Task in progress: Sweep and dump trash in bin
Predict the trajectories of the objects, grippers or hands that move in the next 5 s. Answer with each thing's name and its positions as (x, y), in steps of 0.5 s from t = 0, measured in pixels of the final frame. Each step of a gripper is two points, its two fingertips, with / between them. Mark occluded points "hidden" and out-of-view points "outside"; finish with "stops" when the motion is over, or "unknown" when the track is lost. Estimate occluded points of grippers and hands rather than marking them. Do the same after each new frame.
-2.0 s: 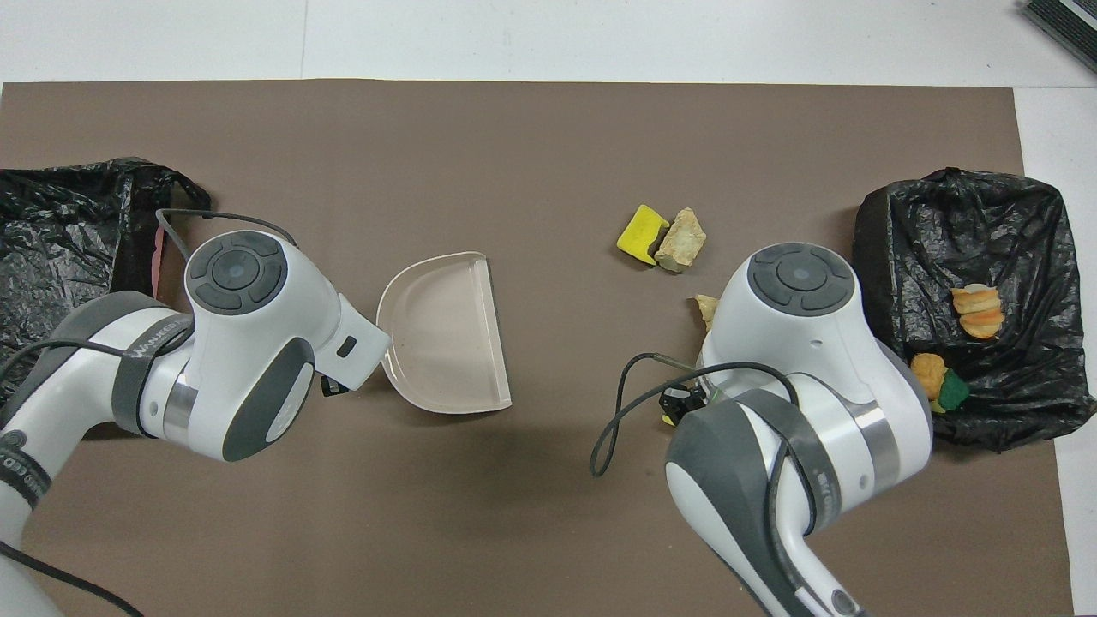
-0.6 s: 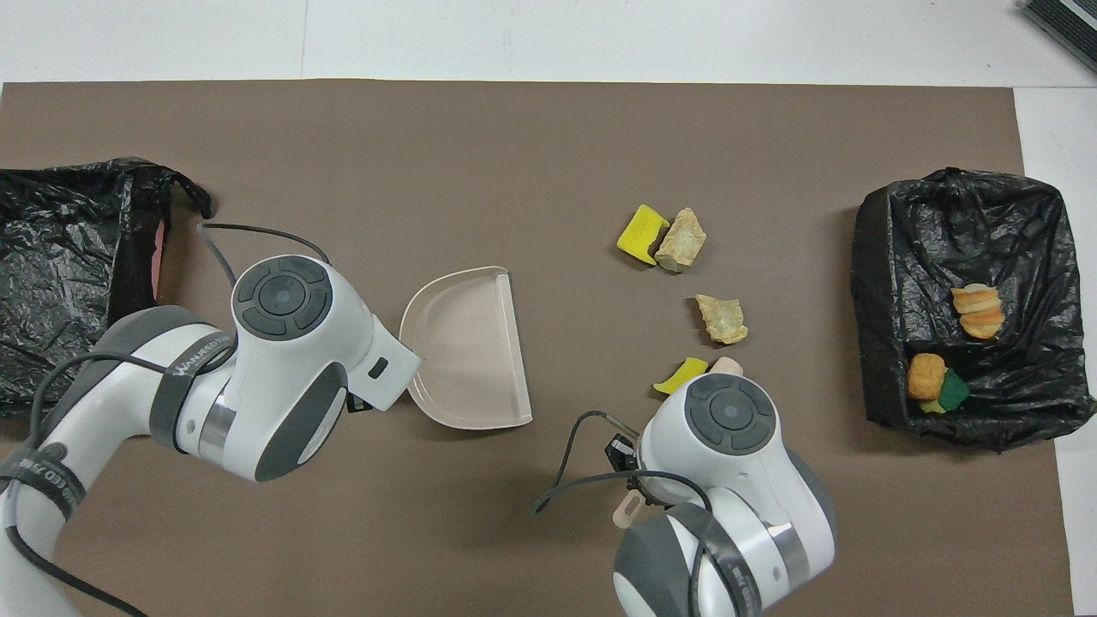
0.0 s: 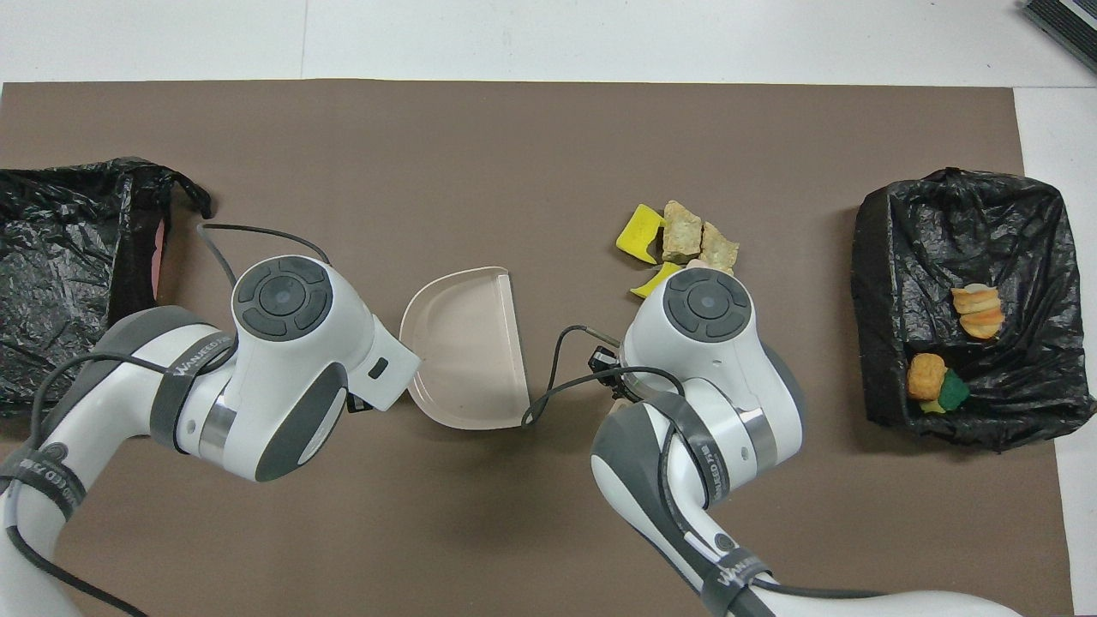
beige dustpan: (449, 351) (449, 351) (449, 351) (449, 351) (449, 351) (447, 337) (465, 316) (493, 307) stops
beige hand brush: (672, 336) hidden (727, 291) (725, 291) (734, 281) (771, 266) (761, 272) (684, 304) (604, 351) (575, 372) (603, 334)
yellow-green sponge piece: (639, 233) (639, 233) (639, 233) (639, 233) (639, 233) (639, 233) (625, 227) (591, 215) (552, 228) (537, 233) (534, 233)
yellow-green sponge piece: (658, 281) (654, 283) (653, 283) (653, 283) (653, 283) (653, 283) (646, 284) (604, 297) (526, 338) (499, 353) (504, 352)
tan food chunk: (680, 231) (680, 231) (680, 231) (680, 231) (680, 231) (680, 231) (662, 230) (616, 230) (547, 253) (519, 262) (518, 262)
tan food chunk: (716, 252) hidden (716, 252) (716, 252) (716, 252) (716, 252) (693, 255) (631, 271) (551, 316) (522, 334) (535, 325)
robot's left gripper: (369, 373)/(366, 352) (369, 373)/(366, 352) (368, 372)/(366, 351) (368, 372)/(365, 351) (368, 372)/(365, 351) (369, 372)/(365, 351) (385, 347)/(377, 327) (423, 344)/(415, 325) stops
robot's right gripper: (635, 403)/(619, 394) (664, 389)/(646, 383) (734, 357)/(715, 356) (753, 350)/(735, 355) (752, 345)/(735, 352) (813, 306)/(794, 313) (793, 317)/(776, 323) (703, 348)/(686, 353) (622, 405)/(605, 412) (605, 430)/(588, 437) (633, 410)/(615, 417)

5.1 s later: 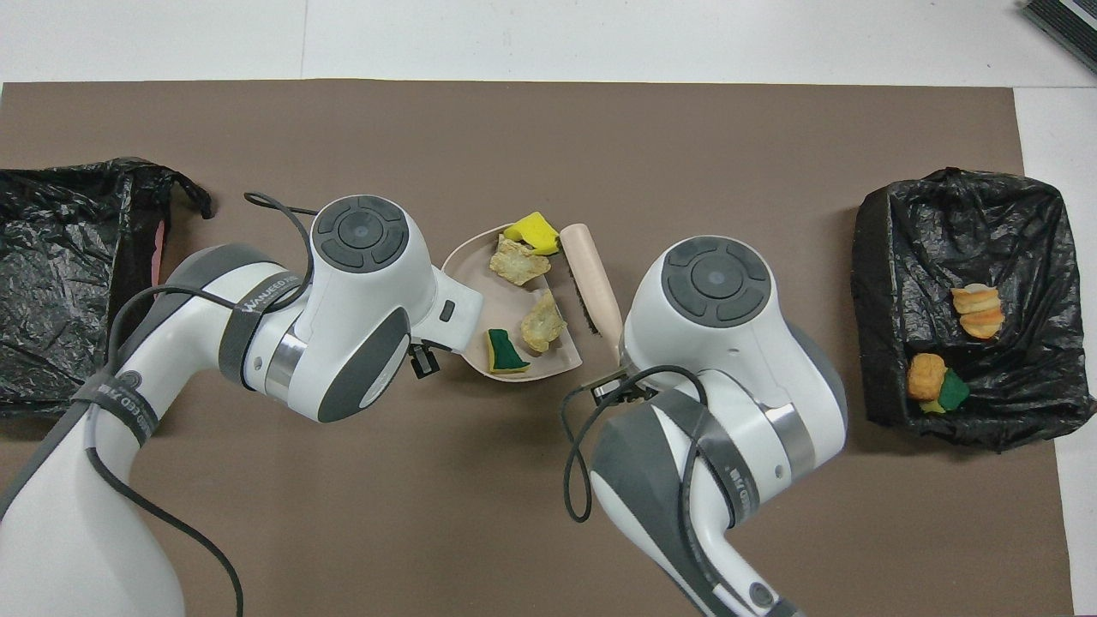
beige dustpan: (488, 308) (483, 307) (480, 308) (471, 302) (431, 281) (322, 262) (154, 274) (19, 300) (3, 295) hidden hidden
beige hand brush: (614, 320) (629, 280) (593, 325) (585, 371) (573, 384) (543, 423) (516, 474) (506, 490) stops
yellow-green sponge piece: (533, 233) (531, 232) (519, 255) (508, 287) (473, 269) (365, 253) (197, 266) (40, 291) (17, 279) (43, 260) (43, 259)
yellow-green sponge piece: (506, 351) (502, 350) (498, 348) (484, 342) (442, 324) (327, 310) (150, 323) (3, 341) hidden hidden (9, 300)
tan food chunk: (518, 262) (513, 261) (496, 269) (481, 271) (443, 249) (336, 225) (174, 231) (31, 252) hidden (72, 204) (74, 201)
tan food chunk: (540, 322) (538, 320) (535, 327) (519, 346) (482, 321) (374, 306) (201, 327) (40, 352) (10, 341) (24, 339) (24, 339)
robot's left gripper: (419, 348)/(410, 329) (415, 346)/(407, 327) (414, 347)/(406, 329) (406, 339)/(399, 320) (356, 314)/(351, 294) (222, 285)/(219, 263) (39, 294)/(42, 269) outside outside outside outside
robot's right gripper: (647, 386)/(629, 393) (664, 328)/(648, 336) (632, 375)/(617, 386) (645, 409)/(630, 422) (624, 431)/(607, 443) (564, 498)/(543, 501) (531, 553)/(510, 555) (521, 558)/(502, 560) (515, 551)/(496, 551) (515, 547)/(497, 547) (518, 543)/(491, 543)

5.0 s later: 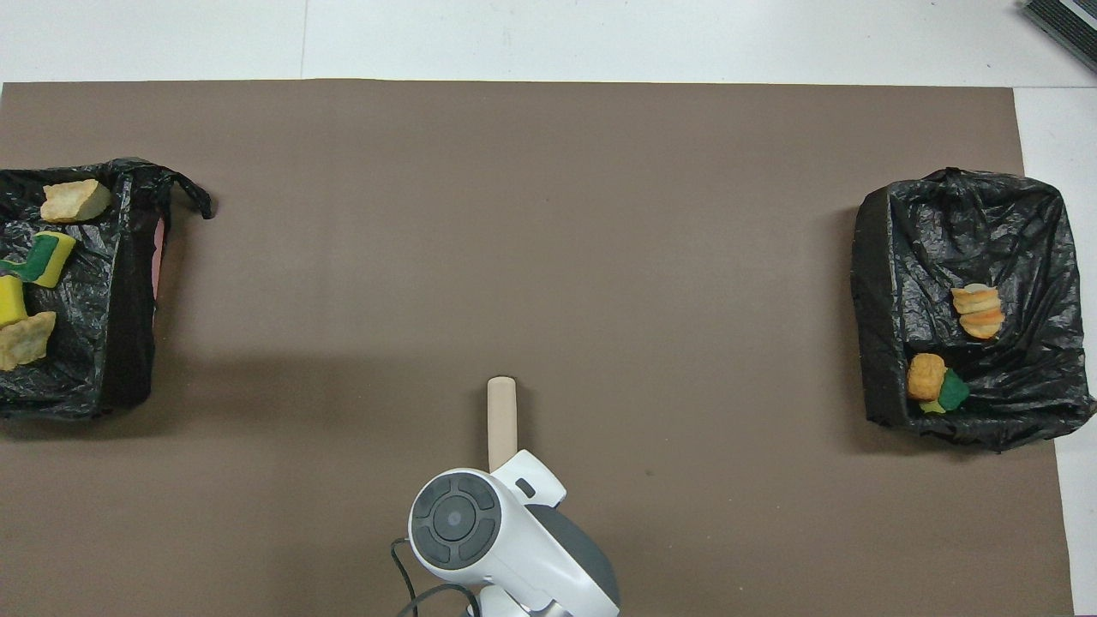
beige dustpan: hidden (13, 269) (112, 237) (238, 226) (341, 238) (442, 236) (464, 235) (472, 233) stops
robot's left gripper: outside outside outside (146, 275)/(135, 254) (273, 295)/(259, 279) (410, 307)/(392, 298) (473, 301)/(452, 301) (484, 294)/(463, 296) (489, 285)/(435, 292) (419, 251)/(353, 262) (272, 254)/(196, 258)
robot's right gripper: (518, 543)/(491, 543) (522, 520)/(493, 518) (610, 458)/(544, 442) (784, 401)/(700, 372) (930, 353)/(833, 327) (1011, 335)/(908, 316) (1013, 332)/(910, 313) (1018, 331)/(915, 312) (1023, 331)/(919, 311) (1025, 329)/(921, 311) (1039, 328)/(936, 308)

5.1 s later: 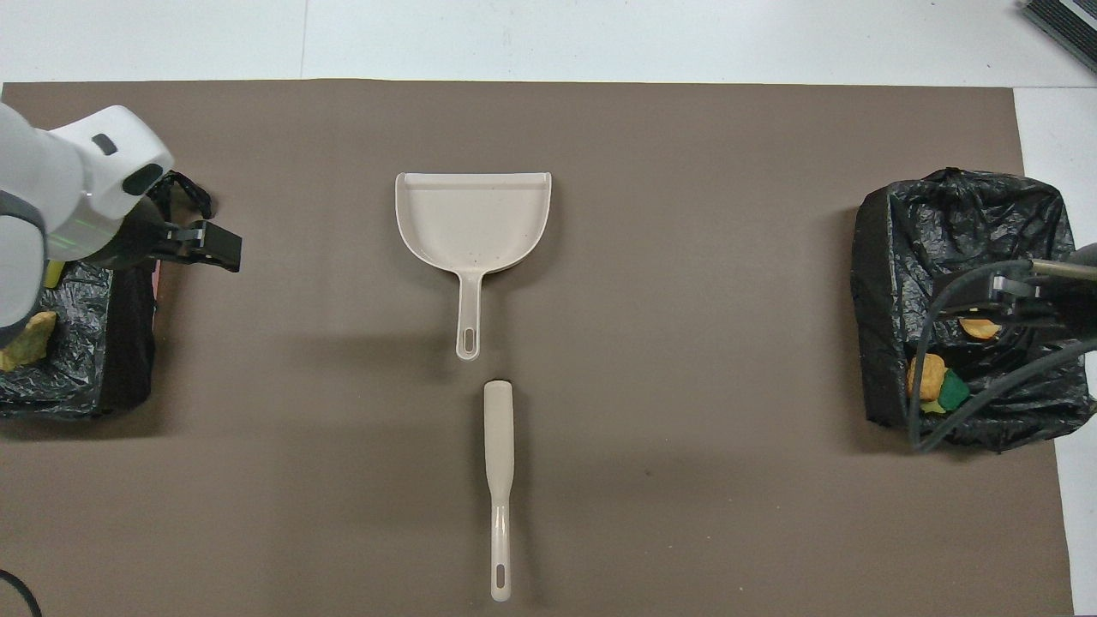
robot's left gripper: (232, 260)/(154, 261) (72, 279)/outside (81, 298)/outside (63, 301)/outside (69, 301)/outside (85, 286)/outside (90, 280)/outside (79, 280)/outside stops
robot's right gripper: (1039, 328)/(936, 308) (1043, 328)/(940, 308) (1053, 322)/(950, 300) (1054, 309)/(950, 287) stops

